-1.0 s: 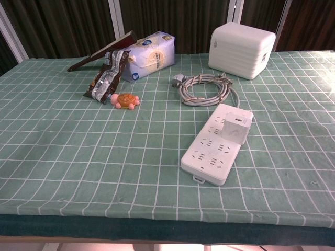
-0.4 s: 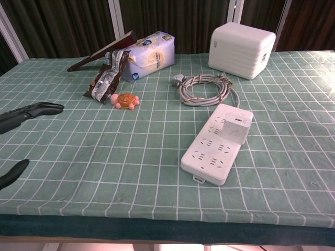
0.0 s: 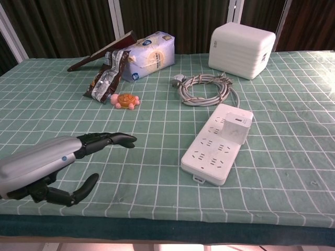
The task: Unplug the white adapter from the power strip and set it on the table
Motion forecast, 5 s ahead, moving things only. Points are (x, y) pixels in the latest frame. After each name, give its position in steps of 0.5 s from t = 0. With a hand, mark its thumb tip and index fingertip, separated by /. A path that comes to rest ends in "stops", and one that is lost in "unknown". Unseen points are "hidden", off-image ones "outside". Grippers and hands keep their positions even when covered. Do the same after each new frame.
left robot hand: (97, 175)/(134, 146) (142, 181)/(174, 149) (170, 193)/(199, 161) (180, 195)/(210, 161) (180, 190)/(213, 160) (179, 186)/(213, 162) (178, 186)/(212, 162) (176, 184)/(210, 161) (174, 182)/(207, 159) (173, 182)/(206, 159) (172, 181)/(204, 158)
right robot hand: outside (334, 107)/(309, 56) (315, 129)/(274, 76) (296, 138)/(252, 88) (285, 141)/(242, 93) (274, 143)/(231, 97) (257, 144)/(215, 103) (244, 143)/(206, 111) (240, 144)/(206, 119) (239, 145)/(214, 127) (238, 144)/(216, 128)

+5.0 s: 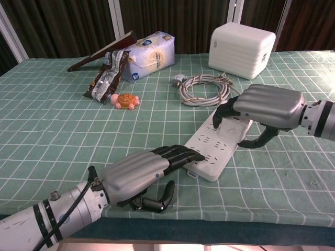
white power adapter: (233, 127) (233, 127) (234, 127) (236, 127) (236, 124) (237, 123) (238, 121) (241, 121) (265, 122) (301, 131) (315, 150)
white power strip: (217, 141) (217, 140) (218, 141) (219, 141) (220, 139) (221, 139) (223, 138) (224, 139) (224, 141) stops
left robot hand: (172, 181)/(204, 158) (173, 182)/(204, 159) (173, 183)/(205, 159) (174, 183)/(206, 159) (174, 183)/(206, 159) (175, 183)/(207, 159) (175, 183)/(207, 159) (176, 183)/(208, 159) (175, 176)/(207, 151) (163, 155)/(193, 127) (138, 132)/(165, 99)
right robot hand: (238, 144)/(216, 128) (238, 143)/(216, 128) (239, 143)/(216, 129) (240, 144)/(217, 129) (240, 142)/(217, 126) (240, 141)/(218, 125) (240, 140)/(219, 123) (244, 138)/(221, 122) (269, 139)/(243, 123) (309, 146)/(277, 125) (328, 159)/(287, 122)

